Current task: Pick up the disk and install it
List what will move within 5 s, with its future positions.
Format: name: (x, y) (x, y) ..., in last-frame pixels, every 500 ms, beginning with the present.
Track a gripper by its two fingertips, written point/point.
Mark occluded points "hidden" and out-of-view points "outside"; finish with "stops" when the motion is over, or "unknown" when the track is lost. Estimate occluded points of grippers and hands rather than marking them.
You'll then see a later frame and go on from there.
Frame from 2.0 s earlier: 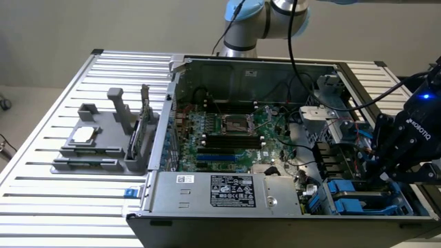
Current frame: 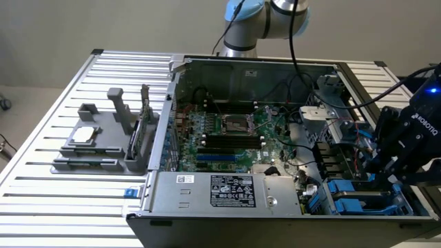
gripper: (374, 188)/(367, 175) (382, 182)/(374, 168) (391, 175)/(382, 160) (394, 171)/(384, 157) (385, 171)/(375, 157) (375, 169)/(367, 156) (371, 169)/(363, 156) (370, 170)/(362, 157) (369, 171)/(361, 158) stops

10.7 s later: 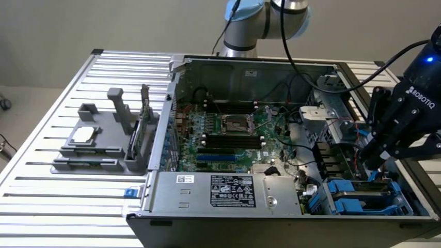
gripper: (367, 169)/(362, 161) (367, 170)/(362, 162) (366, 170)/(361, 163) (365, 169)/(362, 164) (363, 169)/(361, 165) (362, 169)/(360, 166) (362, 170)/(360, 167) (362, 172)/(360, 169) (363, 175)/(361, 172) stops

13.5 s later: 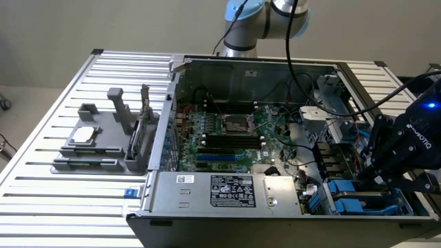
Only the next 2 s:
gripper: (362, 186)/(360, 183) (364, 187)/(360, 179) (366, 185)/(363, 177) (361, 185)/(357, 176) (351, 181)/(350, 178)

